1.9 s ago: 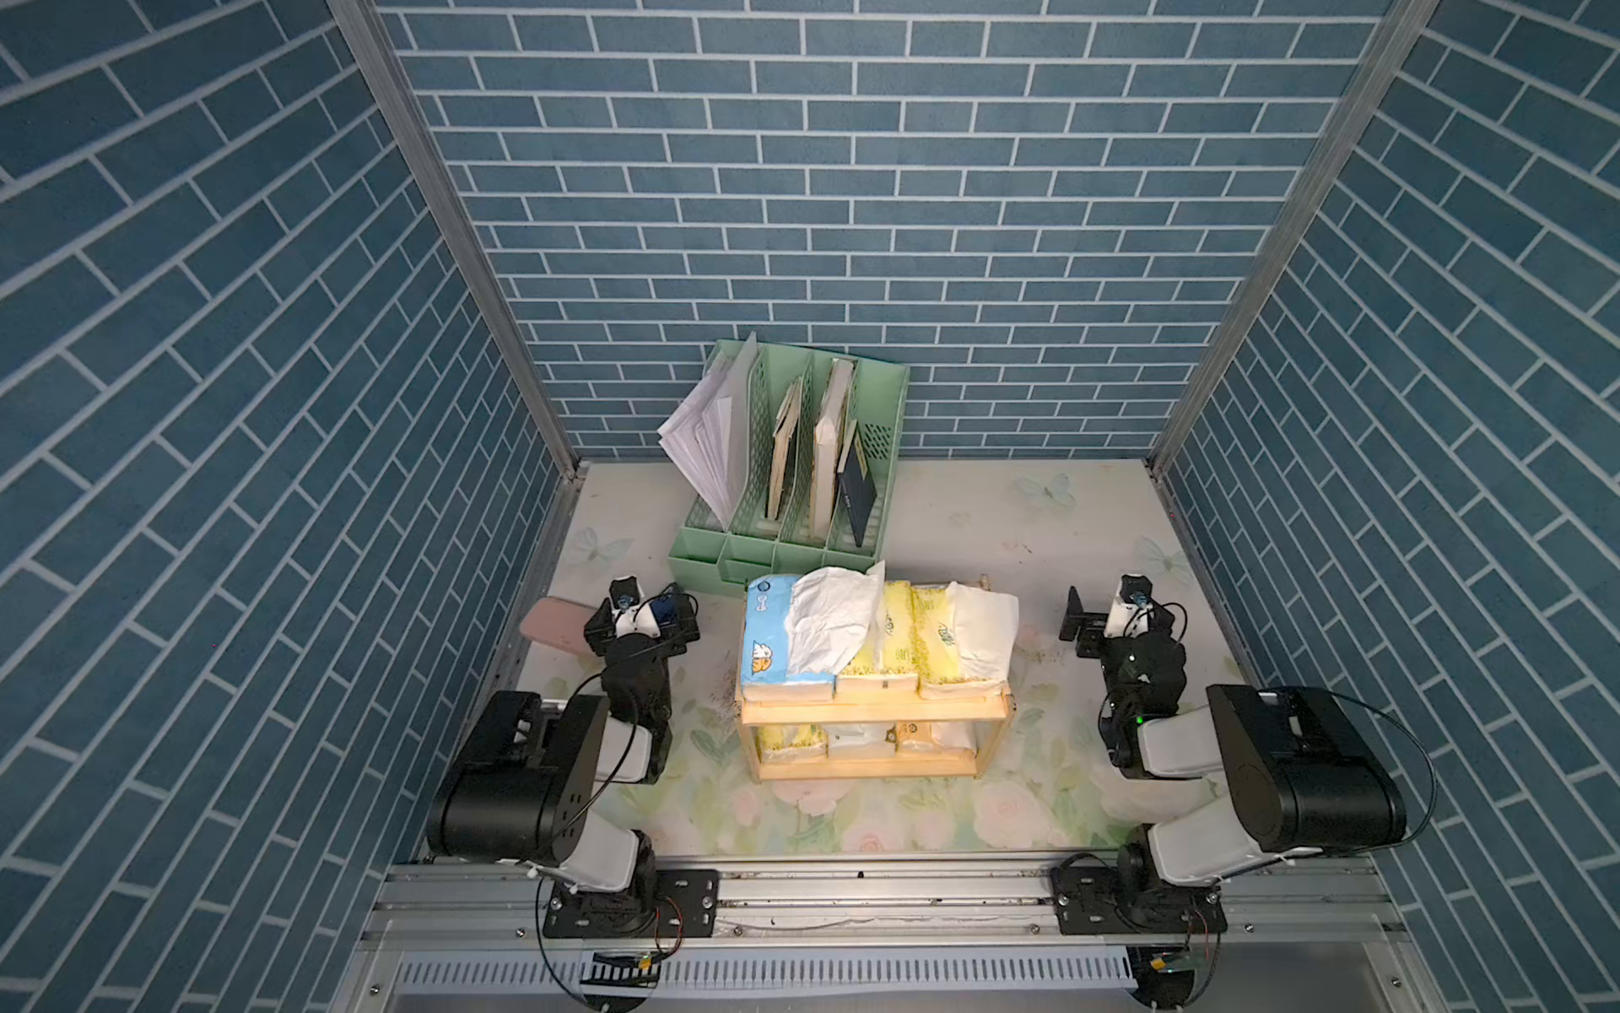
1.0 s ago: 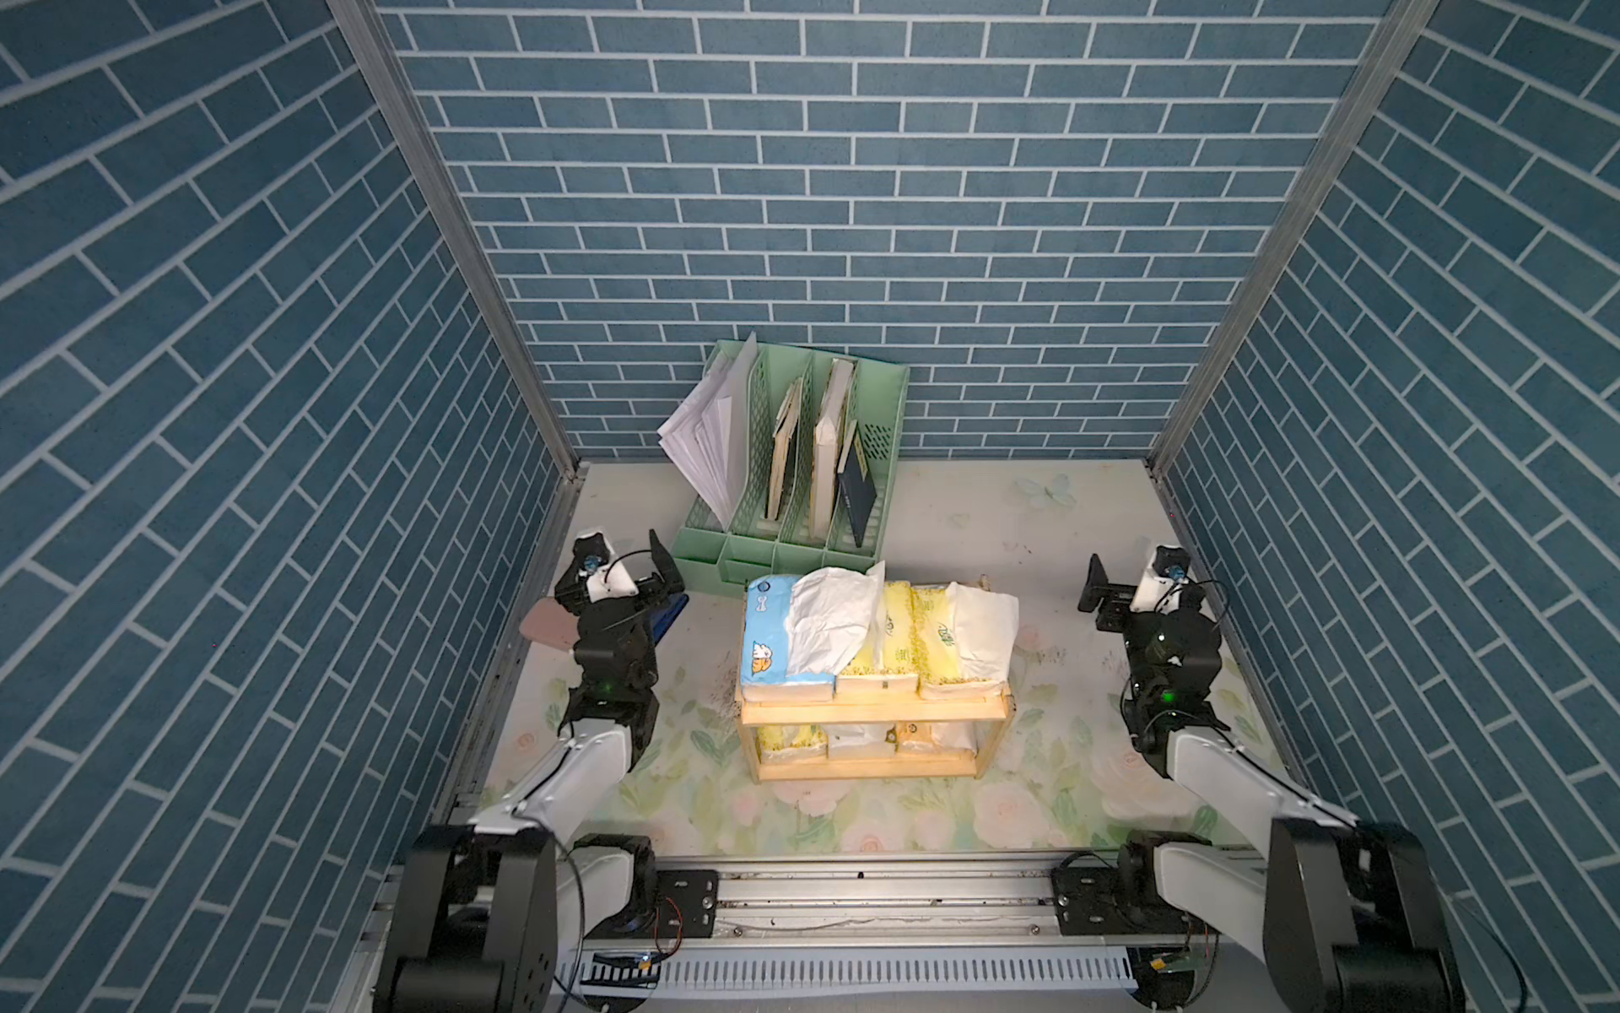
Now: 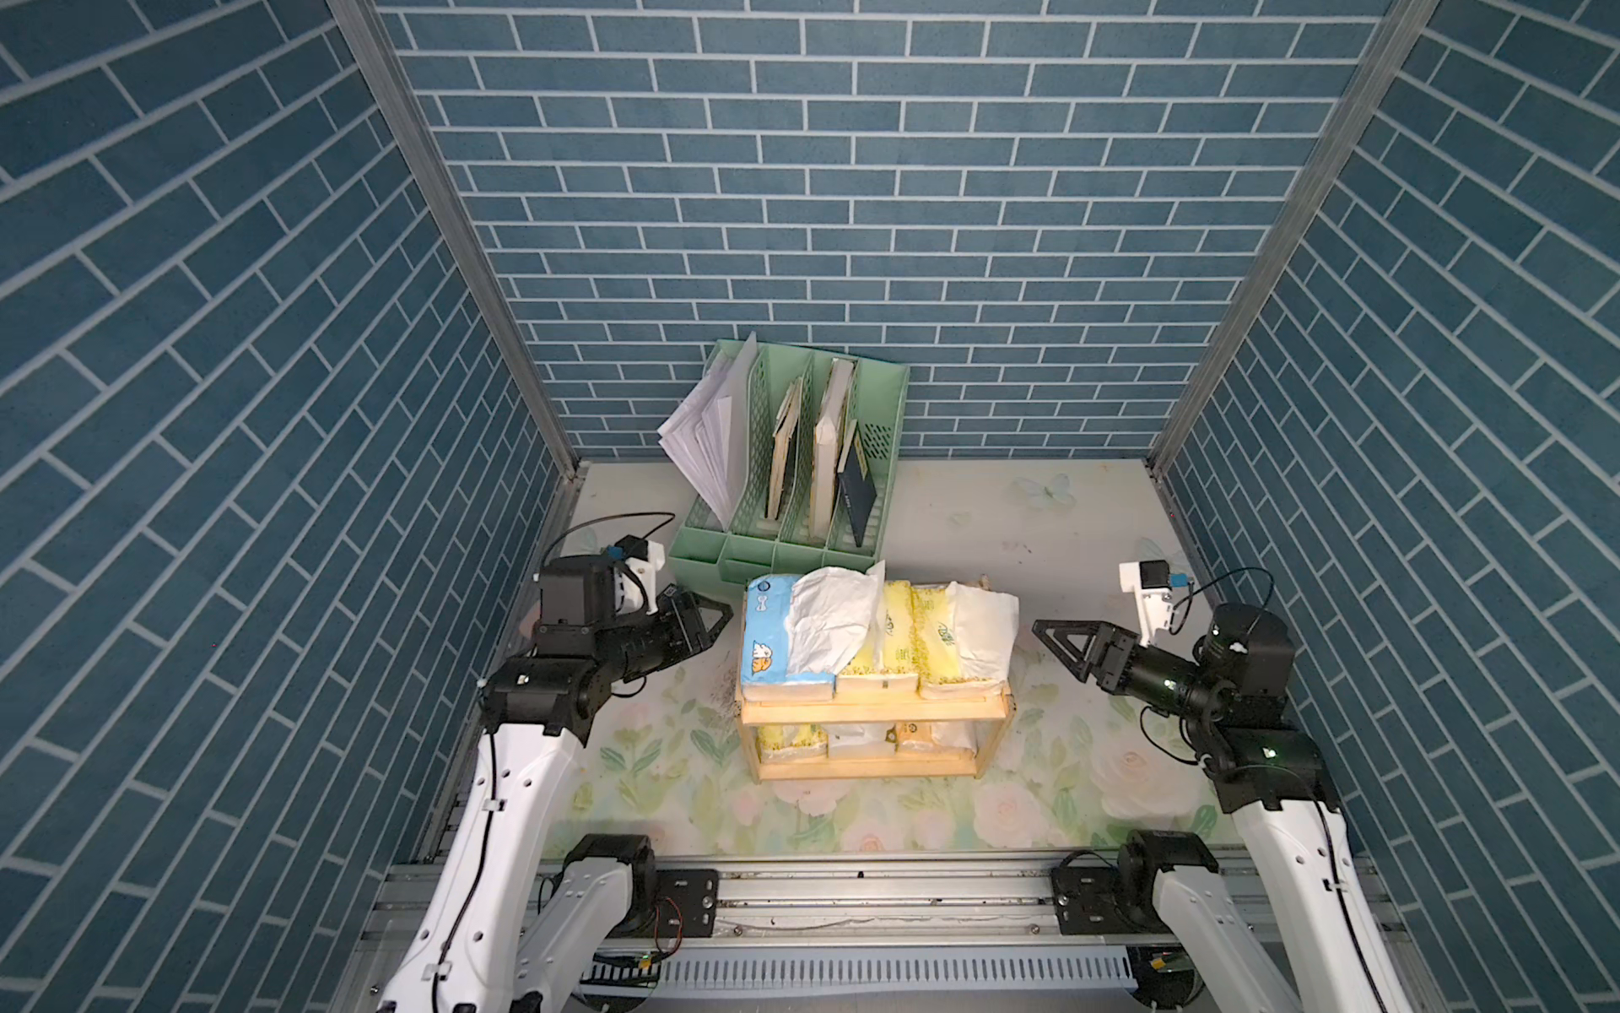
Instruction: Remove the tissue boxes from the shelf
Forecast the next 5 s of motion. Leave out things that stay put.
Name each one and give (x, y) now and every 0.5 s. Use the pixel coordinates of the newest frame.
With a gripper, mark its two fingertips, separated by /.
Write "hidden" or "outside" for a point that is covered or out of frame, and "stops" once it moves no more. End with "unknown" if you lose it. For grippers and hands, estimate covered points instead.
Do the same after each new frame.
wooden two-tier shelf: (873, 691) (876, 691) (881, 691) (883, 690) (886, 689) (905, 671) (943, 644) (958, 619) (966, 596) stops
blue tissue pack: (795, 633) (797, 633) (802, 631) (805, 629) (807, 628) (830, 612) (874, 586) (894, 559) (907, 533) stops
yellow tissue pack: (878, 636) (881, 636) (886, 636) (888, 634) (891, 633) (912, 617) (951, 591) (966, 565) (974, 540) stops
yellow and white tissue pack: (964, 638) (967, 638) (972, 638) (975, 637) (977, 636) (992, 617) (1025, 591) (1040, 568) (1049, 547) stops
small yellow tissue pack: (792, 729) (795, 729) (800, 729) (801, 728) (802, 727) (819, 709) (855, 684) (870, 658) (880, 632) stops
white tissue pack: (861, 729) (861, 729) (866, 729) (867, 728) (868, 727) (885, 706) (921, 681) (935, 657) (943, 634) stops
orange tissue pack: (934, 729) (934, 729) (939, 729) (942, 728) (944, 727) (959, 706) (990, 681) (1004, 658) (1011, 636) stops
robot's left gripper: (704, 623)/(730, 611) (731, 629)/(743, 622) (738, 628)/(748, 621) (740, 627)/(750, 620) (745, 625)/(754, 619) (772, 612)/(783, 606) (815, 587)/(825, 583) (838, 547)/(848, 543) (850, 520)/(860, 516) (844, 525)/(858, 521) (783, 529)/(807, 520)
robot's right gripper: (1036, 624)/(1056, 630) (1028, 660)/(1038, 668) (1023, 676)/(1030, 685) (1022, 673)/(1028, 681) (1014, 673)/(1017, 678) (1025, 651)/(1029, 656) (1063, 614)/(1068, 619) (1073, 595)/(1079, 600) (1080, 567)/(1086, 571) (1084, 578)/(1099, 584) (1126, 565)/(1166, 574)

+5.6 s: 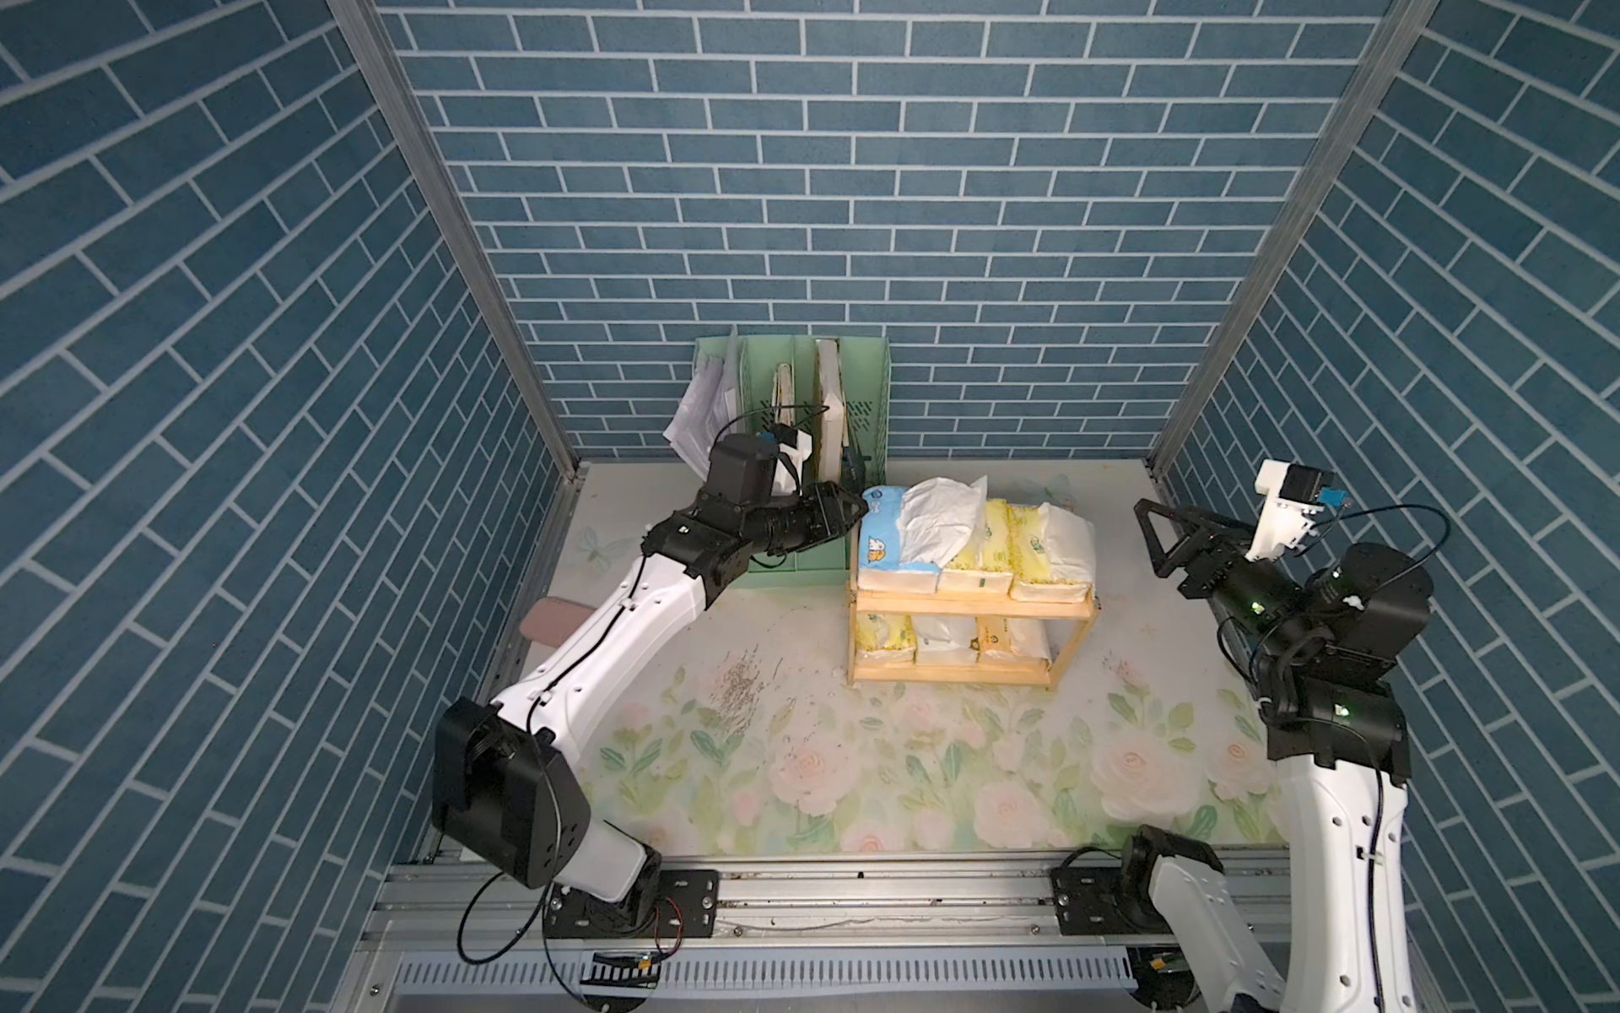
blue tissue pack: (909, 534) (909, 534) (909, 534) (891, 489) (747, 539) (736, 603) (728, 639) (725, 636) stops
robot's left gripper: (843, 515)/(866, 505) (859, 525)/(876, 519) (867, 522)/(870, 521) (835, 471)/(838, 470) (694, 526)/(697, 525) (689, 609)/(692, 608) (692, 630)/(695, 629) (680, 631)/(684, 630) (654, 611)/(687, 604) (674, 523)/(712, 508) (821, 501)/(848, 490)
robot's right gripper: (1141, 502)/(1179, 506) (1143, 505)/(1181, 511) (1143, 511)/(1183, 519) (1142, 518)/(1185, 527) (1141, 520)/(1185, 530) stops

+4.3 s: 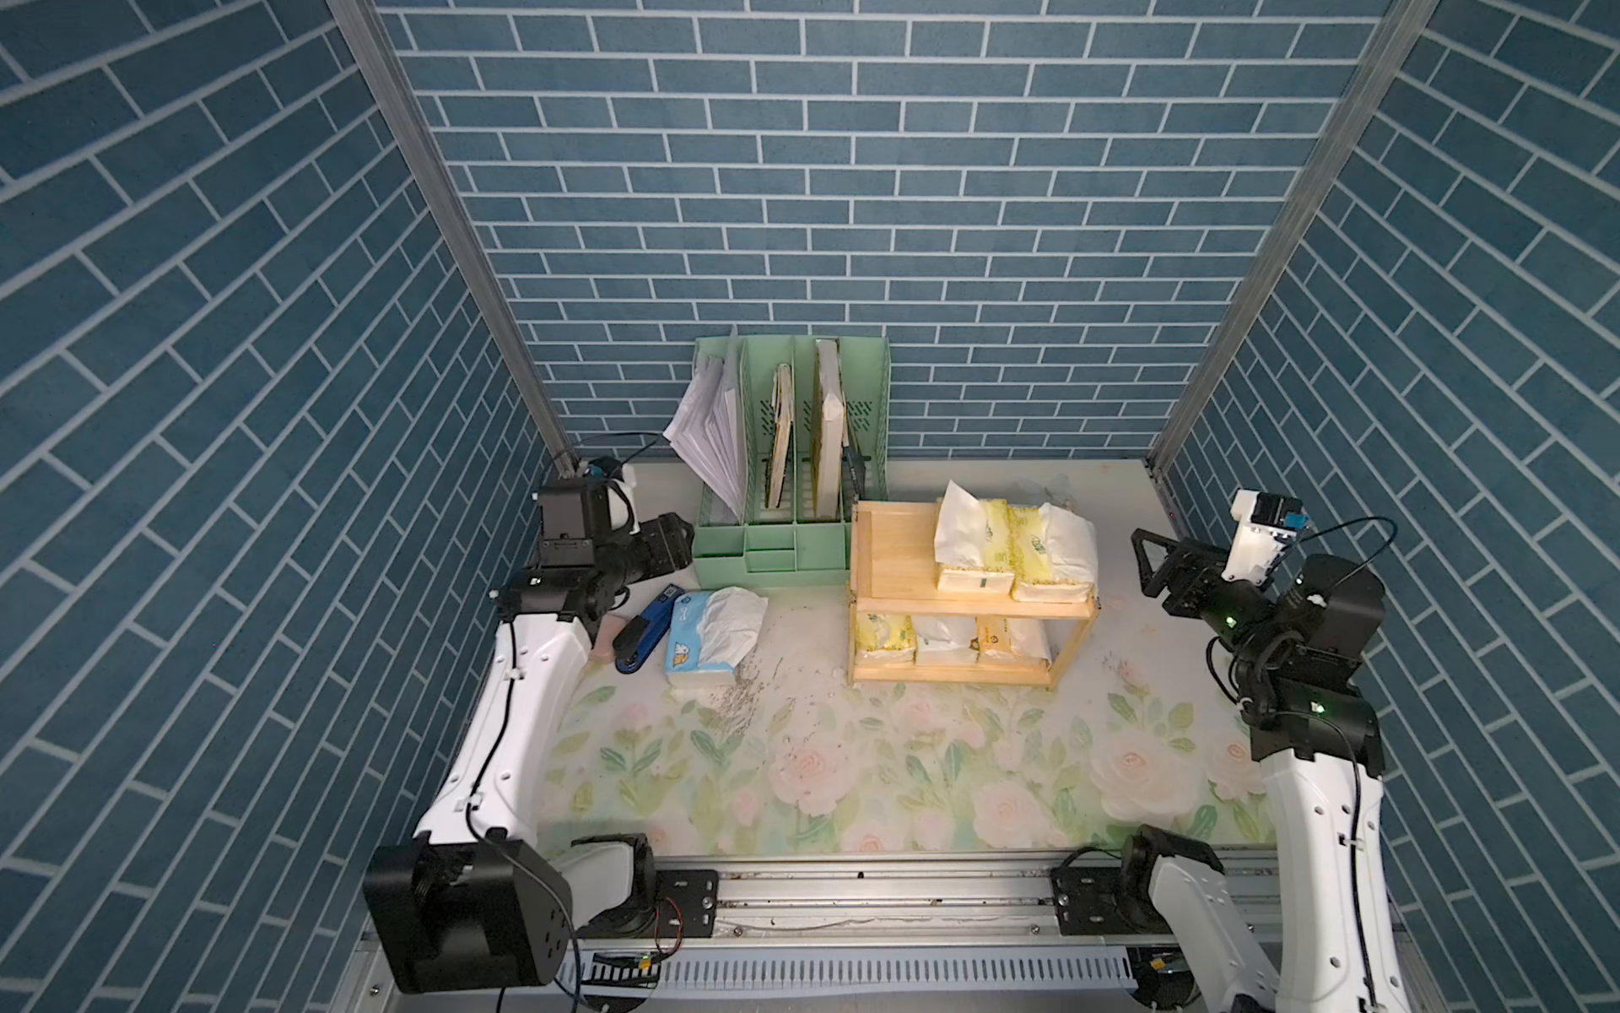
yellow tissue pack: (975, 544) (975, 544) (975, 544) (975, 544) (975, 544) (977, 542) (953, 516) (849, 504) (790, 535) (790, 584) (801, 618)
robot's left gripper: (648, 542)/(692, 530) (780, 510)/(808, 497) (892, 522)/(914, 514) (922, 535)/(941, 529) (939, 538)/(956, 533) (947, 534)/(949, 534) (926, 512)/(928, 512) (816, 490)/(818, 490) (745, 534)/(747, 533) (760, 576)/(762, 575) (781, 608)/(783, 608)

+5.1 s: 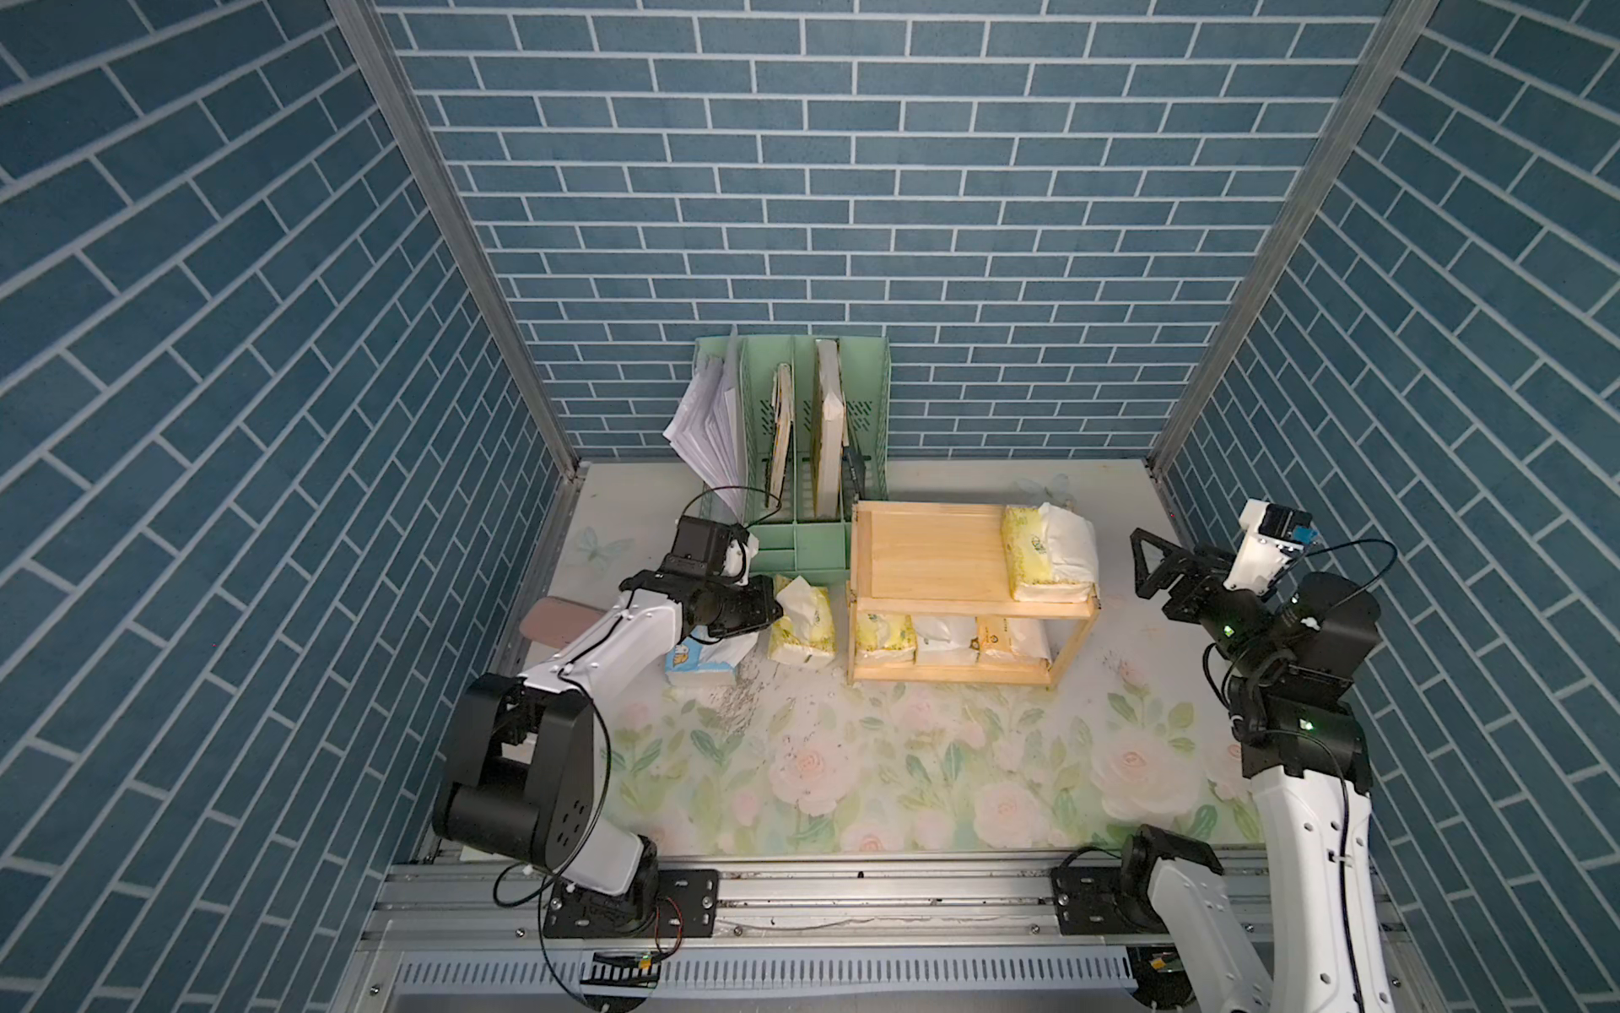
yellow and white tissue pack: (1050, 552) (1050, 552) (1050, 552) (1050, 552) (1050, 552) (1050, 552) (1050, 552) (1050, 552) (1050, 552) (1044, 549) (1000, 539)
robot's left gripper: (780, 612)/(782, 611) (783, 619)/(785, 618) (767, 609)/(782, 605) (740, 564)/(774, 558) (818, 511)/(857, 503) (932, 517)/(970, 510) (999, 534)/(1035, 529) (1003, 551)/(1032, 547) (1010, 549)/(1028, 547) (1013, 548)/(1016, 548) (976, 520)/(979, 520)

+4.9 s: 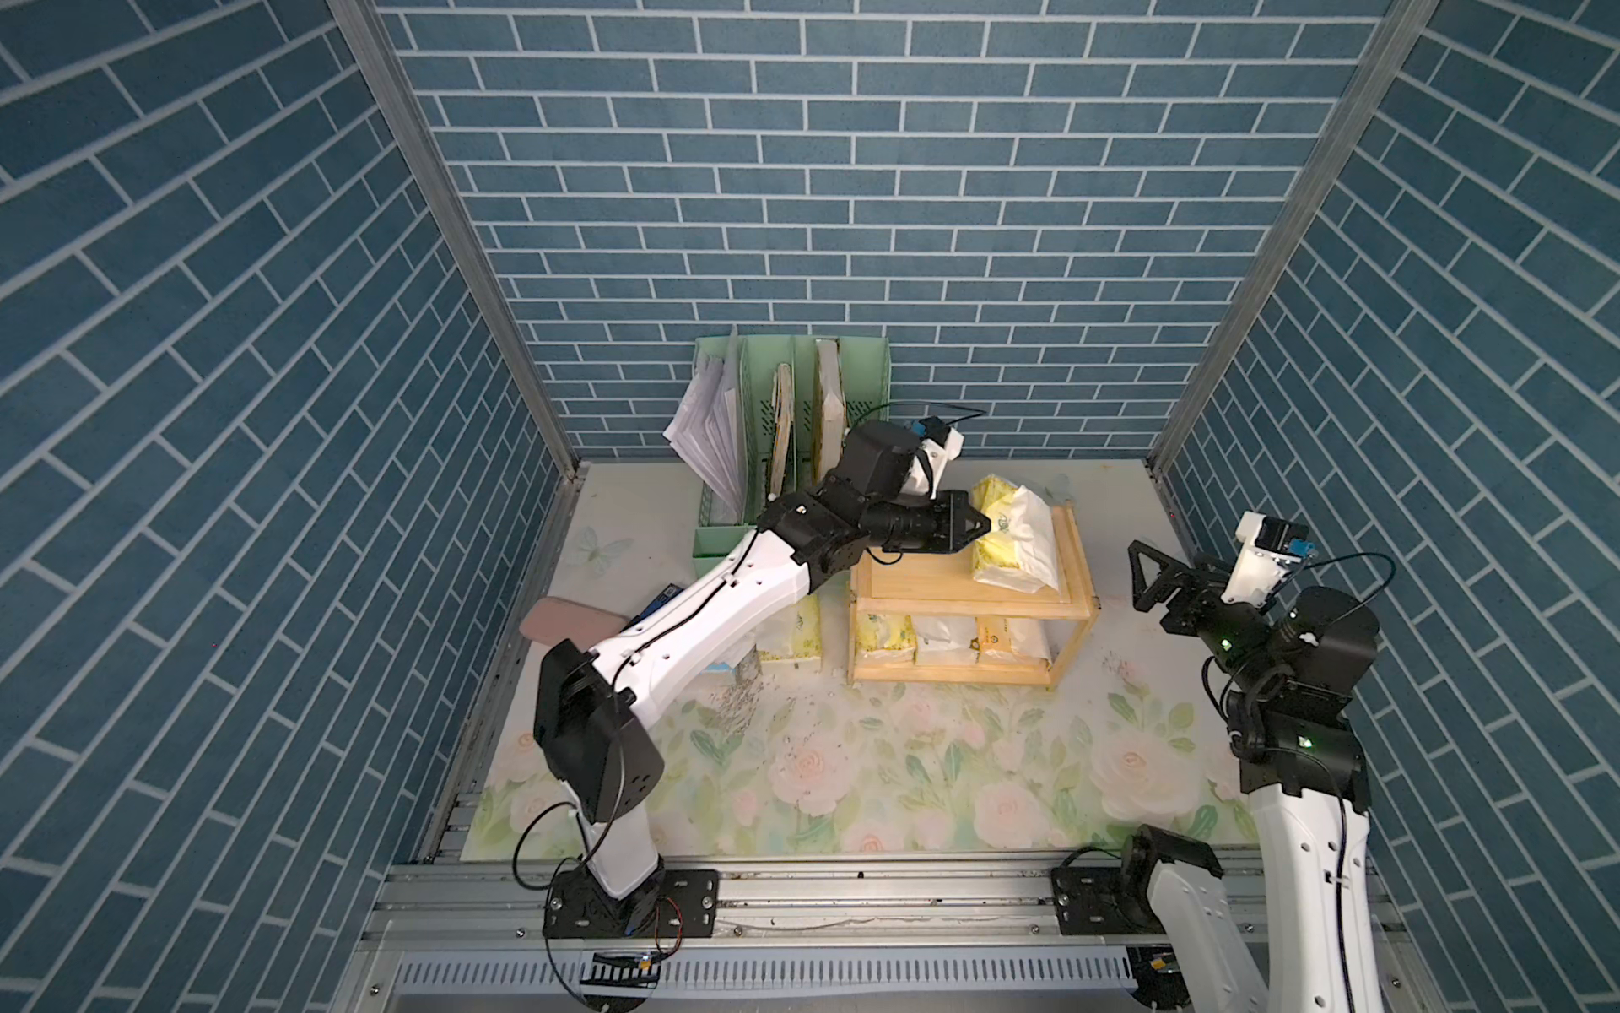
yellow and white tissue pack: (1015, 534) (899, 570) (826, 626) (796, 686) (789, 720) (781, 729) (770, 727) stops
robot's left gripper: (985, 524)/(987, 524) (868, 558)/(871, 558) (784, 628)/(787, 627) (768, 682)/(771, 681) (764, 715)/(767, 715) (742, 722)/(747, 722) (714, 696)/(747, 697) (724, 604)/(789, 597) (823, 552)/(867, 543) (838, 553)/(883, 538) (751, 542)/(793, 513)
robot's right gripper: (1135, 544)/(1197, 555) (1135, 543)/(1197, 554) (1135, 539)/(1196, 552) (1135, 539)/(1196, 553) (1131, 546)/(1193, 559) (1129, 547)/(1191, 561) (1109, 560)/(1166, 571) (1088, 582)/(1131, 588) (1002, 634)/(1037, 626) (913, 713)/(947, 668) (908, 705)/(917, 656)

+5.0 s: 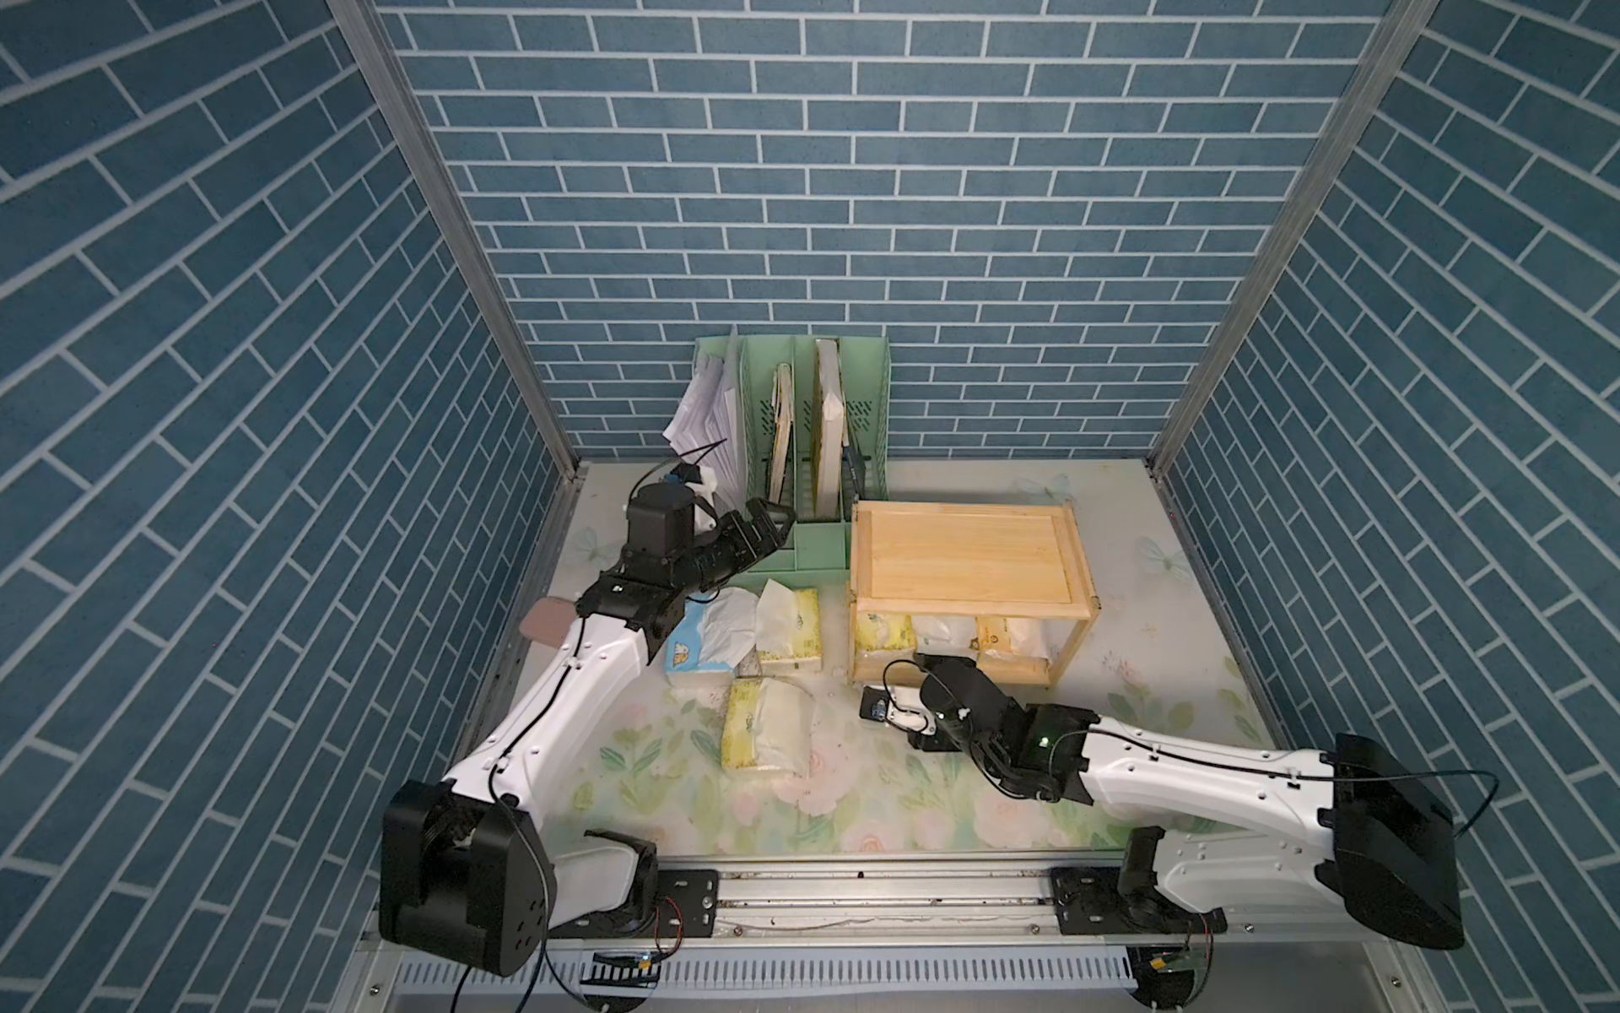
small yellow tissue pack: (883, 631) (883, 631) (883, 631) (883, 629) (883, 626) (884, 626) (886, 632) (888, 662) (879, 697) (859, 711) (845, 715)
robot's left gripper: (751, 542)/(793, 513) (725, 549)/(768, 517) (720, 552)/(764, 521) (717, 559)/(762, 528) stops
robot's right gripper: (908, 705)/(917, 656) (899, 701)/(898, 659) (890, 674)/(889, 636) (887, 662)/(886, 631) (886, 664)/(884, 640) (884, 653)/(883, 643) (893, 654)/(893, 650) (902, 700)/(902, 696) (891, 732)/(891, 728) (867, 747)/(867, 744) (845, 772)/(844, 757)

